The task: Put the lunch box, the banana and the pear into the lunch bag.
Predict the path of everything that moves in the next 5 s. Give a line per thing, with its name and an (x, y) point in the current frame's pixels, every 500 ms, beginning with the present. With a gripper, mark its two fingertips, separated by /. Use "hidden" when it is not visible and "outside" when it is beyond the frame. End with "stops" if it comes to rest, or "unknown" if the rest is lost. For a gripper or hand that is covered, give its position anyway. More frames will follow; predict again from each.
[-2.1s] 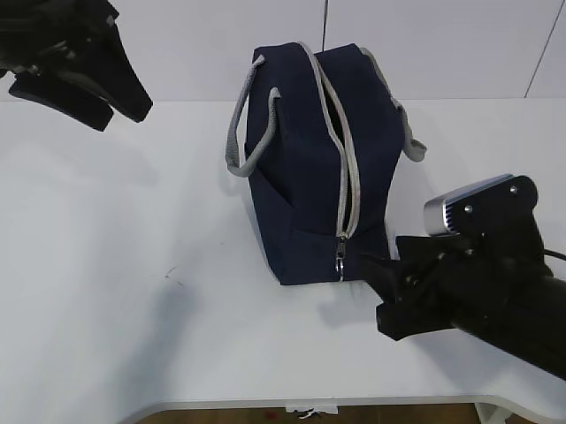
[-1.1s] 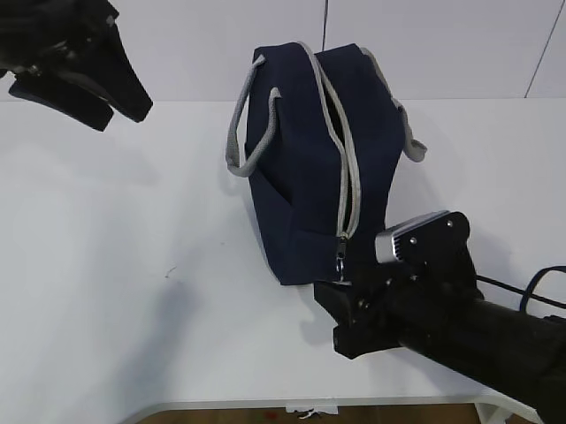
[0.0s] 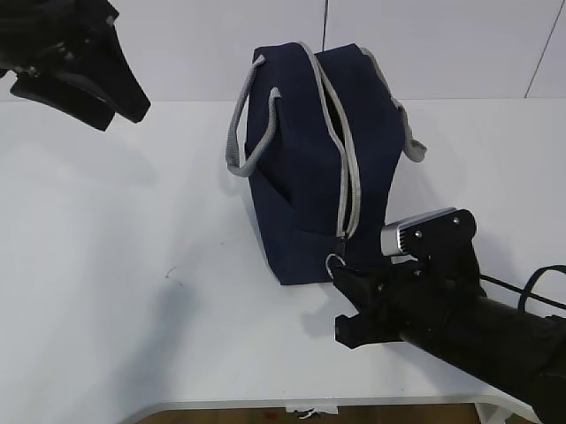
navy lunch bag with grey handles: (320, 160) (322, 159) (321, 159) (317, 156) (312, 151) (305, 142) (303, 132) (303, 133) (303, 133) (304, 133) (298, 143)
robot's left gripper: (111, 121)/(142, 113) (111, 121)/(141, 113) (112, 121)/(141, 113) (112, 121)/(142, 113) (113, 120)/(143, 112) (138, 127)/(168, 121) (147, 141)/(177, 141) (171, 137)/(201, 140) (228, 110)/(253, 115) (253, 94)/(267, 96) (244, 126)/(244, 126)
robot's right gripper: (337, 277)/(339, 276) (339, 273)/(339, 273) (351, 232)/(351, 232) (360, 204)/(360, 204) (338, 136)/(338, 136) (316, 62)/(316, 62) (301, 29)/(302, 29) (304, 32)/(304, 32) stops

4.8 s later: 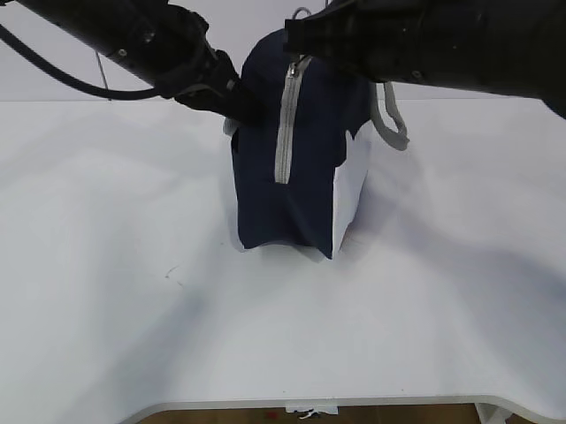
navy lunch bag with grey handles: (302, 139) (291, 153) (286, 160) (281, 169) (280, 172) (280, 174) (281, 177) (283, 181) (278, 180) (261, 165) (243, 148)
robot's left gripper: (254, 112)/(254, 112) (225, 133)/(225, 133) (214, 151)/(215, 151) (198, 156)/(198, 156) (192, 153)/(193, 155) (204, 57)/(230, 71) (252, 54)/(277, 59) (271, 90)/(286, 92) (276, 96)/(276, 96) (248, 62)/(248, 62) (228, 18)/(228, 18)
robot's right gripper: (304, 33)/(304, 33) (319, 31)/(320, 31) (355, 6)/(355, 6) (369, 16)/(369, 16) (372, 37)/(372, 37) (374, 38)/(374, 38) (374, 42)/(374, 42) (375, 47)/(375, 47) (375, 53)/(375, 53) (375, 45)/(375, 46) (375, 45)/(375, 45)

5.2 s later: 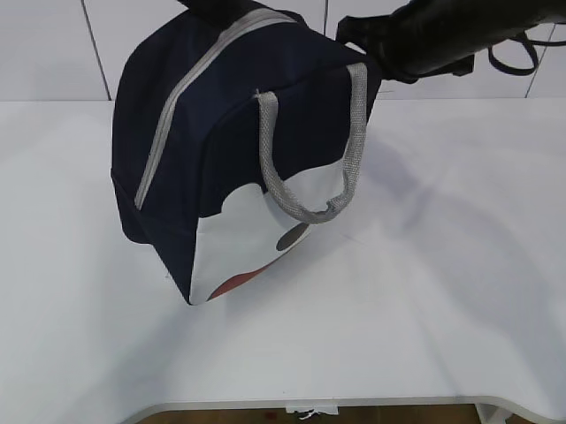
navy lunch bag with grey handles: (235, 141) (226, 140) (227, 149) (233, 165) (230, 173) (222, 180) (219, 185) (213, 192) stops
robot's left gripper: (223, 7)/(223, 7) (218, 5)/(218, 5) (216, 8)/(216, 8) (234, 52)/(234, 52) (228, 57)/(228, 57) (209, 74)/(209, 74) (183, 66)/(212, 71) (103, 13)/(139, 19) outside outside outside
robot's right gripper: (370, 69)/(370, 69) (362, 104)/(362, 104) (358, 113)/(358, 113) (357, 114)/(360, 115) (347, 116)/(377, 121) (376, 108)/(411, 107) (390, 68)/(427, 66) (448, 39)/(491, 38) outside outside outside

